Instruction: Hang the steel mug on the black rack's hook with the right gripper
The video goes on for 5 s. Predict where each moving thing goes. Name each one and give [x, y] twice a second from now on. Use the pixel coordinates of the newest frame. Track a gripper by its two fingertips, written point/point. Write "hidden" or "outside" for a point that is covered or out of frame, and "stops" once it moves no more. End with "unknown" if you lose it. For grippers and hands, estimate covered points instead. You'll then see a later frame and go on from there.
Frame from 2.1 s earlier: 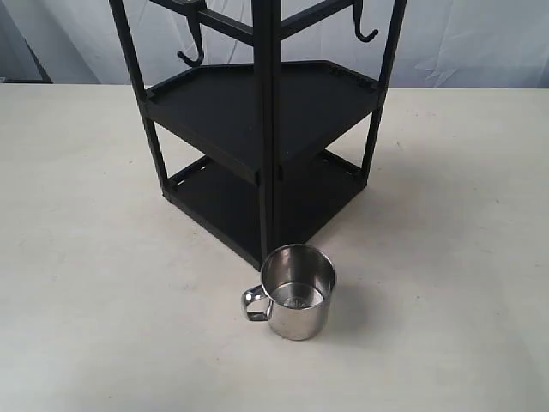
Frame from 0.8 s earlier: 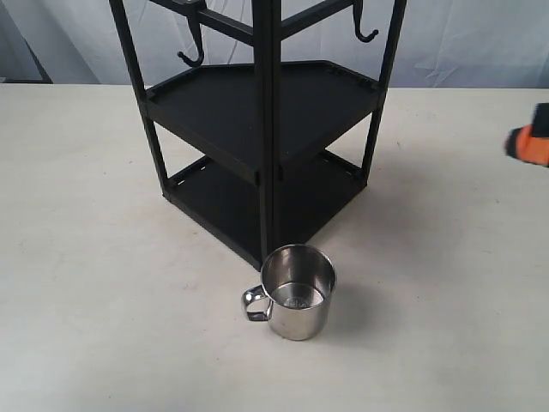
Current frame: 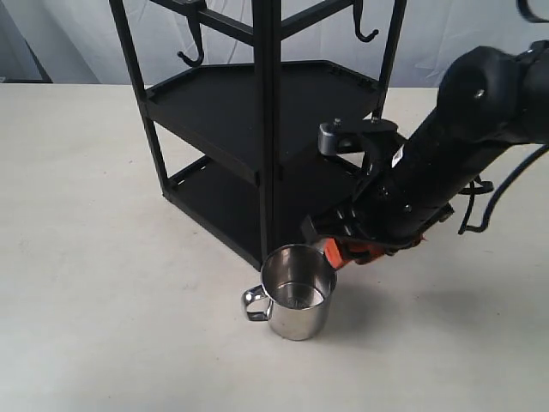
steel mug: [296, 292] [285, 293] [278, 294] [288, 303] [335, 288] [376, 184] [388, 87] [453, 67] [527, 80] [496, 58] [489, 19]
robot's right gripper: [328, 261]/[360, 255] [325, 280]/[358, 276] [313, 253]/[347, 253] [296, 291]/[328, 285] [361, 307]/[364, 306] [401, 203]/[403, 205] [405, 95]/[406, 97] [466, 95]/[468, 97] outside [538, 55]/[541, 56] outside

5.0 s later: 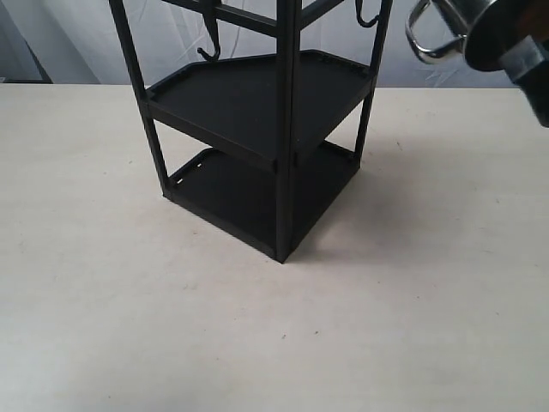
steel mug: [489, 19] [492, 43] [454, 33] [426, 38] [418, 45] [409, 49] [401, 56] [398, 64] [375, 81] stops
robot's right gripper: outside [484, 69]/[484, 72] [441, 55]/[441, 57] [409, 70]/[409, 72] [409, 71]/[409, 73] [402, 71]/[403, 83] [394, 65]/[397, 96] [378, 80]/[384, 110] [373, 89]/[380, 119] [372, 114]/[380, 143] [374, 115]/[382, 144]

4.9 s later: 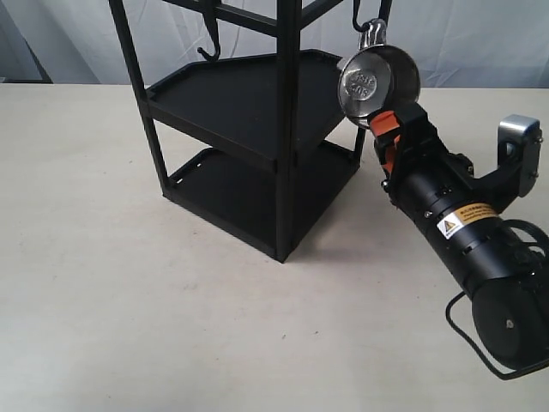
steel mug: [378, 84] [367, 84] [363, 81] [361, 78] stops
robot's right gripper: [374, 115]/[383, 144] [375, 111]/[383, 140] [372, 116]/[381, 144] [373, 143]/[382, 170] [316, 190]/[317, 190] [312, 178]/[312, 179] [459, 166]/[459, 166] outside outside outside outside

